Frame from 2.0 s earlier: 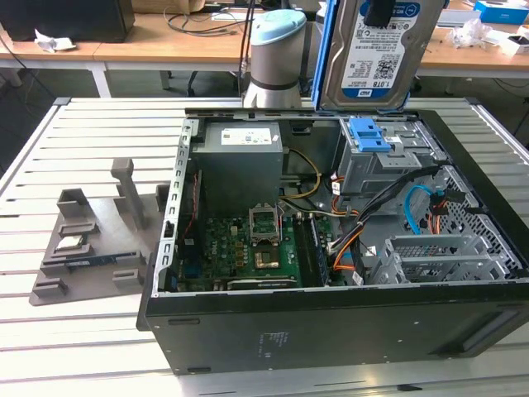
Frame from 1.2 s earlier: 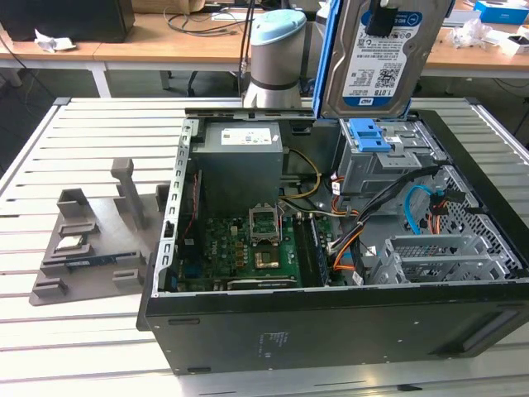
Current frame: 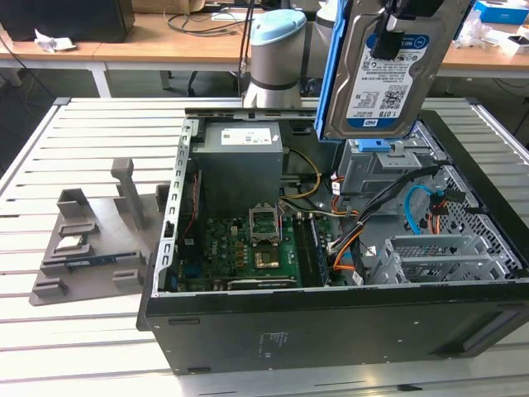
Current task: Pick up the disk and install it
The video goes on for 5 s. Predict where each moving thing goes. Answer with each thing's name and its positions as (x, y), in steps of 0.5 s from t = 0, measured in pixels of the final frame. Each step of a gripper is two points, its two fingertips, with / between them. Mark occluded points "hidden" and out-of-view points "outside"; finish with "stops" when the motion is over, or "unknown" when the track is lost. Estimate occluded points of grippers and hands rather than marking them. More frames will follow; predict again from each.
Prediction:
hard disk in blue caddy: (384, 65) (386, 72) (388, 79) (391, 86) (396, 100) (401, 112) (406, 124) (411, 135) (414, 145) (419, 156) (423, 168)
black robot gripper: (383, 57)/(379, 46) (385, 65)/(381, 53) (387, 72)/(383, 61) (389, 79)/(385, 68) (396, 94)/(391, 82) (402, 108)/(397, 95) (407, 122)/(402, 108) (412, 134)/(407, 121) (417, 144)/(411, 130) (422, 158)/(415, 143) (427, 172)/(420, 157)

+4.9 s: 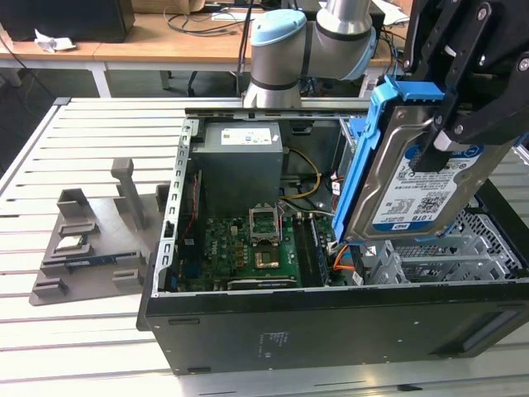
hard disk in blue caddy: (422, 166) (426, 177) (430, 187) (434, 198) (438, 208) (441, 216) (442, 206) (448, 199) (458, 195) (459, 198) (460, 200)
black robot gripper: (426, 170)/(419, 155) (430, 182)/(424, 167) (435, 195)/(428, 179) (440, 207)/(433, 191) (445, 220)/(437, 203) (449, 228)/(441, 212) (449, 218)/(441, 202) (455, 211)/(448, 195) (466, 205)/(458, 190) (468, 208)/(460, 193) (470, 210)/(462, 196)

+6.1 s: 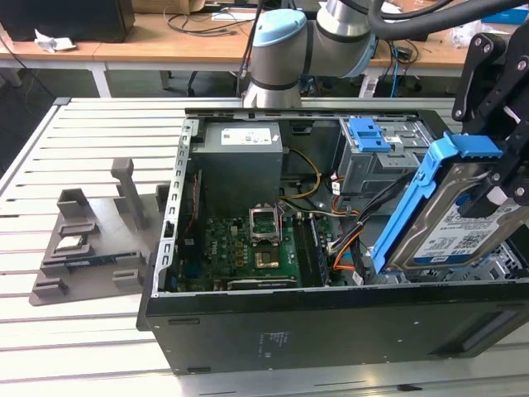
hard disk in blue caddy: (463, 205) (468, 202) (473, 198) (479, 195) (484, 195) (482, 196) (478, 194) (472, 190) stops
black robot gripper: (474, 216)/(466, 202) (481, 211)/(473, 197) (488, 206)/(479, 192) (494, 202)/(485, 188) (498, 201)/(489, 188) (497, 201)/(488, 188) (493, 199)/(484, 187) (488, 196)/(479, 184) stops

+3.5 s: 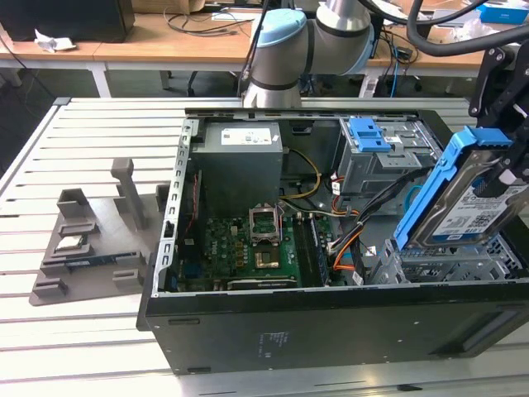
hard disk in blue caddy: (472, 190) (472, 190) (471, 190) (471, 190) (470, 190) (469, 193) (466, 198) (463, 203) (460, 207) (455, 216) (446, 233)
black robot gripper: (488, 196)/(479, 184) (487, 196)/(479, 184) (487, 196)/(478, 184) (486, 196)/(478, 184) (485, 196)/(477, 184) (483, 199)/(475, 187) (479, 203)/(471, 191) (475, 207)/(468, 196) (472, 211)/(464, 200) (468, 216)/(459, 204) (463, 222)/(452, 207)

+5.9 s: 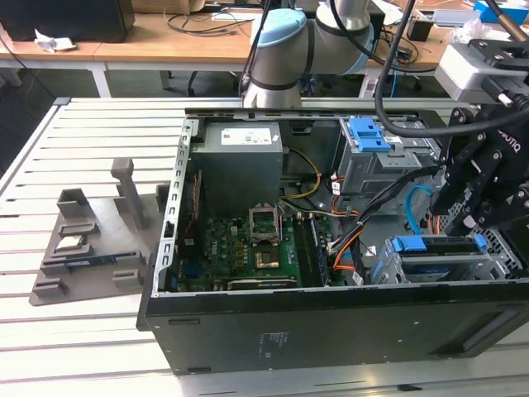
black robot gripper: (455, 234)/(439, 212) (453, 231)/(440, 213) (451, 227)/(442, 214) (451, 224)/(444, 214) (456, 222)/(447, 210) (462, 221)/(450, 206) (468, 219)/(454, 202) (471, 216)/(455, 198) (471, 211)/(455, 194) (469, 203)/(455, 187) (466, 194)/(455, 178)

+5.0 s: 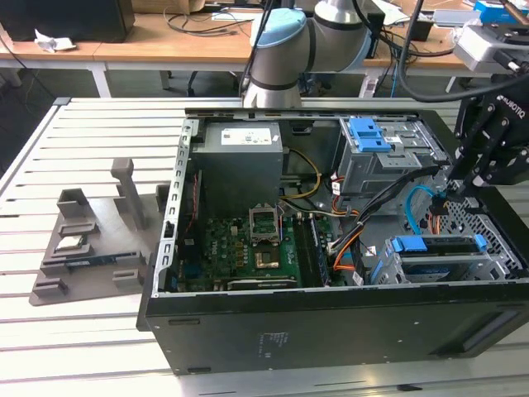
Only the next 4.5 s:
orange and black power cable: (441, 210) (439, 210) (438, 210) (437, 210) (436, 210) (436, 212) (437, 215) (440, 220) (441, 223) (441, 225)
black robot gripper: (466, 194)/(455, 178) (463, 196)/(453, 183) (460, 198)/(452, 187) (457, 200)/(451, 192) (455, 202)/(450, 196) (455, 207)/(450, 201) (456, 215)/(452, 210) (461, 227)/(457, 221) (462, 234)/(458, 228) (461, 239)/(457, 233)

